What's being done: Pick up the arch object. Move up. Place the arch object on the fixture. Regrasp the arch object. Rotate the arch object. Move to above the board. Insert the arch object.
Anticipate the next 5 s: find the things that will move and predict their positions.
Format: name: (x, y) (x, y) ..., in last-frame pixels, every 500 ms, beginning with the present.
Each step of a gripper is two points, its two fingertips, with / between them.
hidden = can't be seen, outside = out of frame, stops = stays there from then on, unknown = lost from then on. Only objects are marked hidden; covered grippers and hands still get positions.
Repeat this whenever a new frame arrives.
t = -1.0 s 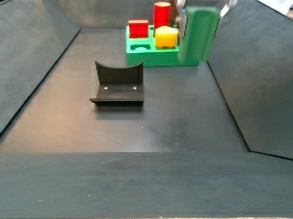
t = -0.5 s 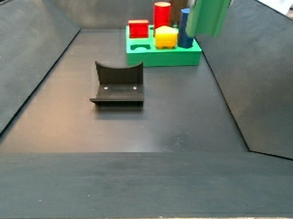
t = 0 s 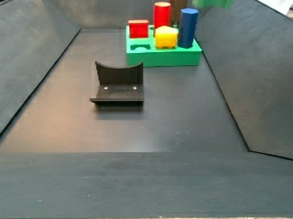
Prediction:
green arch block: (217, 0) hidden hidden hidden hidden hidden hidden hidden (137, 16) (141, 25) (140, 30)
gripper: outside outside outside outside outside outside outside (129, 6)/(142, 6) (129, 17)/(142, 17) (135, 24)/(147, 24) (133, 30)/(146, 30)

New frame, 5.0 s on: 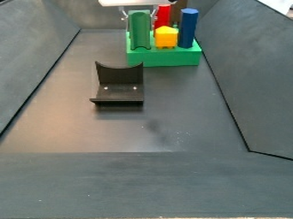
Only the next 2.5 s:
green arch block: (140, 30) (141, 31) (144, 30) (141, 29) (142, 31) (148, 37)
green shape-sorting board: (163, 47) (164, 47) (166, 46) (166, 46) (167, 46) (170, 45)
blue hexagonal peg: (188, 28) (189, 28) (191, 27) (191, 27) (193, 27) (195, 27)
yellow three-prong block: (166, 37) (167, 37) (169, 37) (170, 37) (171, 36) (173, 36)
red cylinder peg: (162, 19) (162, 19) (164, 19) (165, 19) (166, 19) (168, 18)
brown two-legged peg: (178, 13) (178, 13) (180, 12) (180, 12) (182, 12) (184, 12)
gripper: (133, 30)/(146, 30) (134, 31)/(147, 31) (138, 30)/(150, 30) (137, 28)/(149, 29) (137, 30)/(149, 30) (143, 36)/(155, 36)

